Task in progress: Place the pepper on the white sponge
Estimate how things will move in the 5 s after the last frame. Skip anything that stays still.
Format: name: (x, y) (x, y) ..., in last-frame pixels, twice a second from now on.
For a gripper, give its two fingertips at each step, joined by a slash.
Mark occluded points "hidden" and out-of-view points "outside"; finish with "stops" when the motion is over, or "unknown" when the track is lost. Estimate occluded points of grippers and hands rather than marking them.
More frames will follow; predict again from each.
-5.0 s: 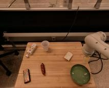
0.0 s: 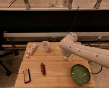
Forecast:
robot's right gripper: (69, 62)/(60, 52) (66, 62)/(56, 53) (62, 62)/(52, 54) (59, 62)/(48, 55) (56, 62)/(45, 56) (54, 63)/(43, 57) (53, 63)/(42, 58) (52, 64)/(41, 59) (52, 65)/(41, 60) (52, 65)/(41, 61) (51, 66)/(40, 62)

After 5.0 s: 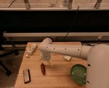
dark red pepper: (43, 69) (44, 68) (45, 68) (45, 67) (46, 66) (47, 65) (48, 64) (48, 63) (49, 63) (50, 62) (51, 61)
robot's right gripper: (51, 66)/(40, 62) (49, 68)/(38, 65) (49, 70)/(37, 67) (48, 71)/(37, 69) (45, 71)/(41, 70) (44, 69)/(43, 69) (44, 68)/(43, 68) (45, 67)/(44, 67) (46, 65)/(46, 65) (48, 63)/(47, 63) (51, 61)/(50, 61)

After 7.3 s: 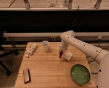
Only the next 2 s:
dark red pepper: (61, 54) (63, 54) (64, 55) (66, 56) (67, 56)
robot's right gripper: (61, 54)/(60, 54) (63, 54)/(63, 54) (64, 55)/(64, 55) (67, 57)/(65, 56) (71, 59)/(63, 55)

